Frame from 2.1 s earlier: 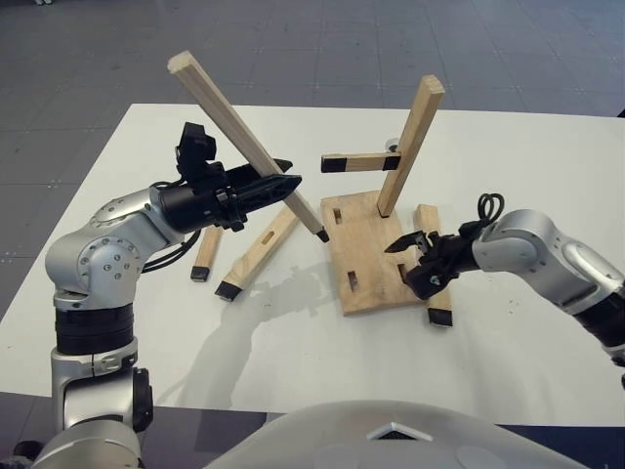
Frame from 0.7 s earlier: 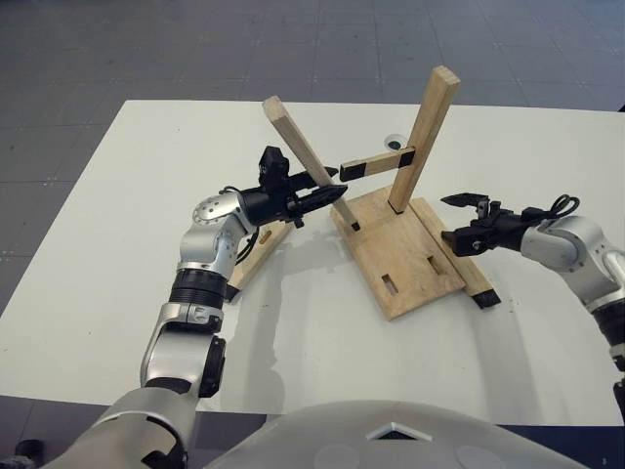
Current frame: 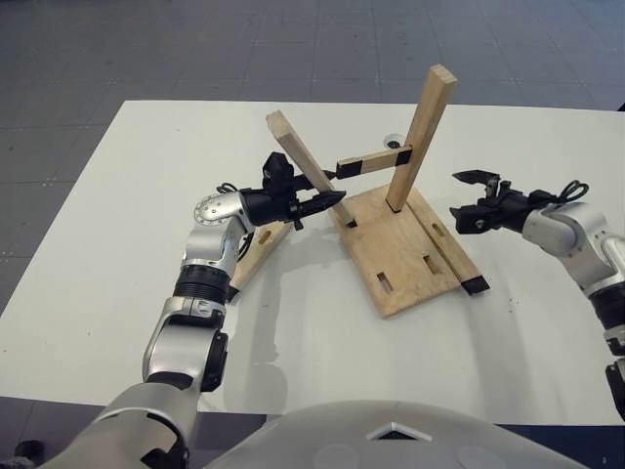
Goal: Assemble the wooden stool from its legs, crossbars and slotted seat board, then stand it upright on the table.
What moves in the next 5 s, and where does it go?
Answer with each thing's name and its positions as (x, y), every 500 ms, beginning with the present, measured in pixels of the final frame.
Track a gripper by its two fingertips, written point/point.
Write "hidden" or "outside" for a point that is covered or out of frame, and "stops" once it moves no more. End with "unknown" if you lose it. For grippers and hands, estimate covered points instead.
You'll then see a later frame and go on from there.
slotted wooden seat board: (393, 249) (386, 252) (388, 257) (386, 258) (385, 259) (386, 262) (389, 261) (391, 261) stops
long wooden leg: (311, 168) (305, 172) (312, 174) (313, 174) (321, 170) (320, 173) (318, 179) (318, 183) (318, 187) (320, 187) (323, 185)
long wooden leg: (420, 138) (415, 142) (417, 148) (418, 149) (419, 151) (417, 151) (413, 149) (410, 149) (406, 149) (408, 148) (412, 146)
short crossbar with black ends: (374, 161) (367, 165) (370, 170) (370, 170) (370, 170) (368, 172) (366, 175) stops
left gripper: (337, 175)/(347, 192) (330, 180)/(341, 199) (335, 182)/(346, 201) (336, 182)/(347, 201) (339, 182)/(350, 202) (339, 184)/(350, 204) (339, 187)/(350, 208) (338, 190)/(351, 210) stops
right gripper: (449, 209)/(452, 175) (420, 229)/(425, 193) (413, 230)/(419, 195) (413, 230)/(414, 196) (416, 220)/(424, 186) (407, 168)/(430, 139) (349, 94)/(358, 79) (341, 82)/(348, 71) (334, 70)/(337, 63) (340, 86)/(342, 80) (353, 114)/(356, 109)

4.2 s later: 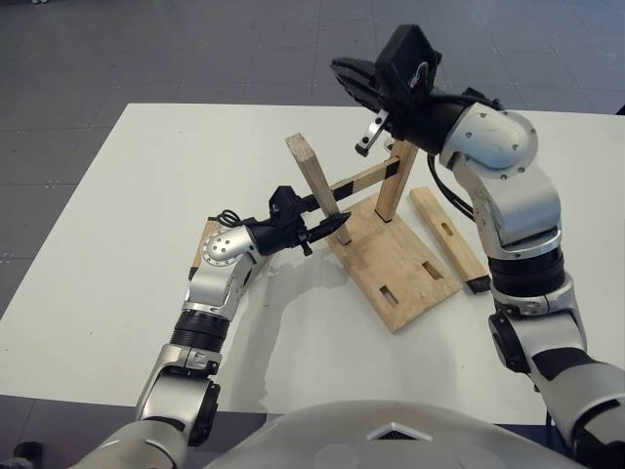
long wooden leg: (318, 189) (321, 186) (324, 184) (325, 182) (318, 181) (311, 181) (315, 179) (325, 177) (330, 176) (332, 170) (335, 161)
long wooden leg: (405, 149) (409, 147) (414, 146) (417, 143) (417, 137) (418, 131) (421, 134) (426, 144) (428, 149) (433, 153) (439, 159)
short crossbar with black ends: (364, 180) (366, 179) (368, 179) (369, 178) (368, 175) (367, 172) (370, 172) (377, 175) (380, 176) (383, 175) (386, 175)
left gripper: (337, 194)/(352, 214) (339, 192)/(354, 212) (342, 190)/(356, 209) (343, 189)/(357, 207) (340, 188)/(353, 207) (337, 188)/(350, 206) (339, 186)/(351, 206) (343, 184)/(355, 205) (324, 196)/(336, 229) (318, 202)/(333, 231) (327, 182)/(345, 202)
right gripper: (331, 66)/(333, 61) (344, 95)/(347, 90) (358, 124)/(360, 119) (371, 144)/(374, 141) (384, 134)/(387, 130) (396, 123)/(400, 119) (418, 136)/(421, 132) (444, 164)/(448, 160) (446, 195)/(449, 191) (433, 228)/(435, 224) (421, 253)/(423, 249)

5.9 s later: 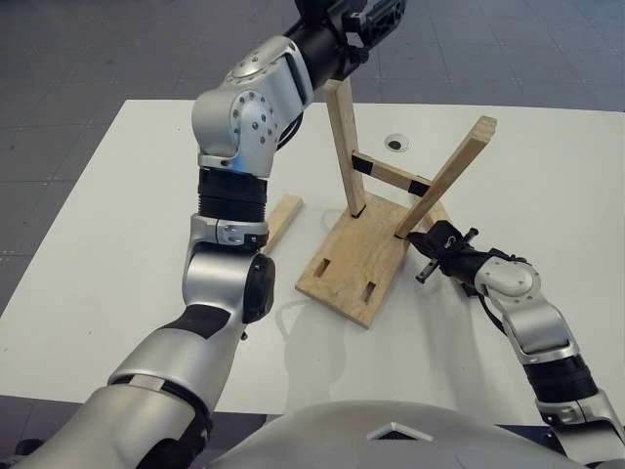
long wooden leg: (345, 144) (343, 144) (341, 145) (343, 145) (346, 143) (331, 147) (322, 151) stops
long wooden leg: (446, 177) (445, 175) (443, 173) (443, 175) (444, 179) (435, 169) (428, 161) stops
short crossbar with black ends: (391, 175) (389, 174) (387, 173) (388, 174) (389, 175) (379, 173) (372, 171) stops
short crossbar with black ends: hidden hidden hidden hidden (206, 250) hidden (206, 250) (208, 252) (206, 257) (207, 257) (241, 212)
left gripper: (376, 0)/(405, 0) (366, 6)/(398, 11) (356, 12)/(390, 22) (324, 72)/(353, 88) (276, 167)/(296, 191) (298, 214)/(312, 243) (265, 177)/(287, 204) (193, 230)/(221, 239) (176, 258)/(205, 260) (187, 270)/(213, 271) (222, 223)/(244, 228)
right gripper: (406, 237)/(409, 234) (404, 238)/(407, 234) (402, 238)/(405, 234) (407, 240)/(410, 236) (417, 243)/(420, 239) (409, 230)/(412, 226) (432, 194)/(436, 190) (444, 228)/(448, 225) (436, 246)/(440, 243) (437, 240)/(441, 237) (439, 192)/(448, 191)

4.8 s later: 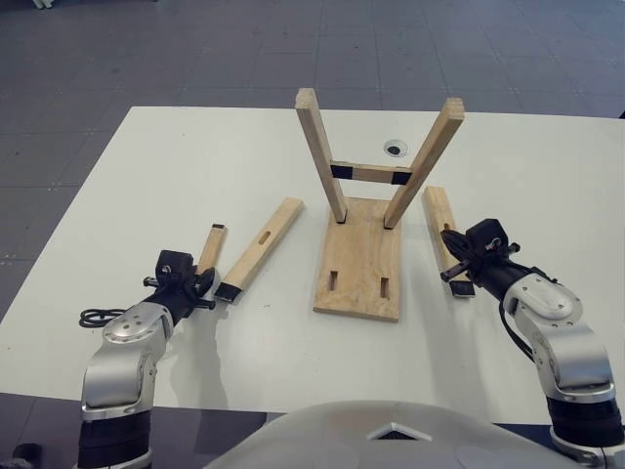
long wooden leg: (449, 240) (449, 240) (449, 240) (449, 240) (449, 240) (449, 240) (449, 240) (449, 240) (449, 240) (452, 251) (469, 265)
short crossbar with black ends: (209, 256) (288, 146) (368, 37) (386, 24) (389, 35) (439, 142) (484, 201) (499, 195) (481, 198) (478, 213) (487, 230)
left gripper: (192, 267)/(213, 268) (267, 157)/(290, 168) (342, 48)/(366, 68) (360, 37)/(383, 61) (362, 51)/(384, 78) (315, 115)/(338, 142) (285, 157)/(309, 181) (283, 163)/(307, 184) stops
right gripper: (440, 233)/(445, 230) (437, 132)/(452, 132) (434, 32)/(458, 34) (414, 7)/(438, 8) (390, 0)/(412, 0) (429, 117)/(444, 112) (473, 182)/(483, 179) (497, 177)/(507, 179) (479, 179)/(491, 182) (475, 196)/(487, 199) (483, 213)/(496, 216)

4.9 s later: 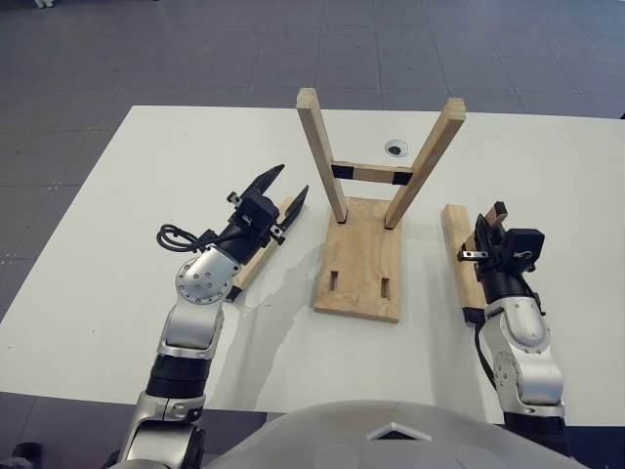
long wooden leg: (465, 265) (484, 264) (487, 264) (487, 264) (486, 247) (485, 237) stops
short crossbar with black ends: (483, 231) (503, 228) (509, 231) (508, 231) (505, 213) (503, 202) stops
left gripper: (284, 164)/(309, 186) (282, 163)/(307, 184) (282, 163)/(307, 183) (280, 169)/(304, 189) (280, 170)/(303, 189) (279, 169)/(303, 189) (281, 167)/(304, 186) (281, 166)/(305, 186) (282, 166)/(305, 186) (275, 158)/(299, 177) (267, 152)/(293, 171)
right gripper: (479, 214)/(492, 217) (498, 210)/(511, 214) (500, 217)/(525, 224) (471, 286)/(495, 288) (473, 269)/(497, 271) (510, 179)/(539, 180) (524, 105)/(552, 108) (589, 19)/(610, 20) (542, 90)/(564, 94) (512, 163)/(538, 165) (495, 224)/(525, 223)

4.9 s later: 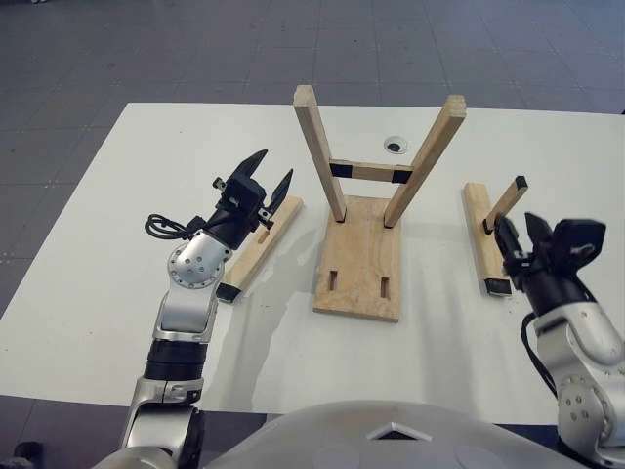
slotted wooden seat board: (358, 258) (358, 258) (358, 258) (358, 258) (358, 258) (358, 258) (358, 258) (358, 258) (358, 258) (369, 254) (381, 245)
long wooden leg: (426, 161) (426, 161) (426, 161) (426, 161) (426, 161) (426, 161) (426, 161) (426, 161) (426, 161) (426, 155) (424, 141)
long wooden leg: (487, 239) (486, 240) (521, 142) (556, 44) (471, 2) (360, 28) (324, 50) (314, 55) (262, 48) (269, 83) (310, 158)
short crossbar with black ends: (506, 205) (504, 205) hidden hidden hidden (348, 0) (344, 0) (337, 0) (315, 0) (364, 63) (391, 146)
left gripper: (268, 149)/(293, 169) (267, 160)/(292, 179) (241, 93)/(264, 104) (216, 27)/(235, 30) (283, 32)/(300, 30) (356, 63)/(359, 48) (365, 69)/(361, 48) (357, 67)/(355, 53) (307, 62)/(312, 67) (316, 118)/(328, 139) (341, 182)/(355, 204)
right gripper: (498, 214)/(526, 212) (483, 263)/(519, 266) (509, 179)/(550, 184) (535, 94)/(581, 102) (460, 42)/(506, 45) (375, 84)/(412, 76) (356, 139)/(377, 121) (355, 170)/(357, 145) (375, 268)/(382, 233) (394, 284)/(381, 250) (410, 265)/(393, 236)

